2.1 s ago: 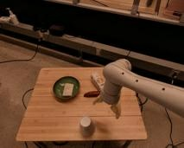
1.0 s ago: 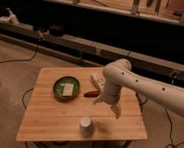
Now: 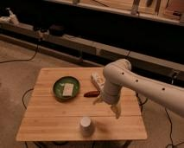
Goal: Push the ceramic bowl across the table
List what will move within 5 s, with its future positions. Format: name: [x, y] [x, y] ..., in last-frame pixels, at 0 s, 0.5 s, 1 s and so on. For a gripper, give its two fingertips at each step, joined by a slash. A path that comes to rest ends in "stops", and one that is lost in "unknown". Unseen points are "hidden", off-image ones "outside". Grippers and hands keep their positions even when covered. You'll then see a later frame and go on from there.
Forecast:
robot's right gripper: [116, 118]/[96, 106] [116, 118]/[96, 106] [116, 118]/[96, 106] [121, 105]/[103, 93] [121, 94]/[103, 82] [121, 94]/[103, 82] [116, 86]/[99, 75] [111, 80]/[94, 70] [101, 74]/[91, 68] [92, 67]/[91, 67] [87, 65]/[86, 64]

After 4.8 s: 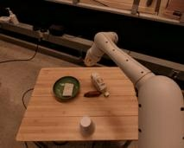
robot's right gripper: [88, 65]/[87, 65] [87, 65]/[86, 64] [86, 65]/[85, 64] [80, 66]/[80, 66] [80, 67]/[79, 66] [81, 67]/[80, 66] [84, 70]/[83, 70] [81, 73]/[80, 73] [82, 76]/[82, 75] [82, 76]/[81, 75] [79, 74]/[78, 74]

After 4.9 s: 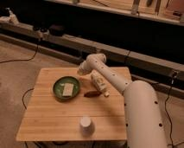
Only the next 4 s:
green ceramic bowl: [66, 88] [66, 88] [66, 88] [66, 90] [65, 91] [64, 94] [62, 100] [62, 105] [60, 113]
small white box: [68, 90] [68, 90] [68, 90] [68, 91] [67, 92] [66, 96] [65, 102] [64, 107] [63, 115]
robot's right gripper: [80, 75]/[79, 74] [76, 75]/[75, 75] [73, 75]/[72, 75] [69, 76]/[68, 75] [66, 79]/[66, 79] [66, 81]/[65, 81] [62, 86]/[61, 86] [63, 91]/[62, 90] [61, 97]/[60, 97]

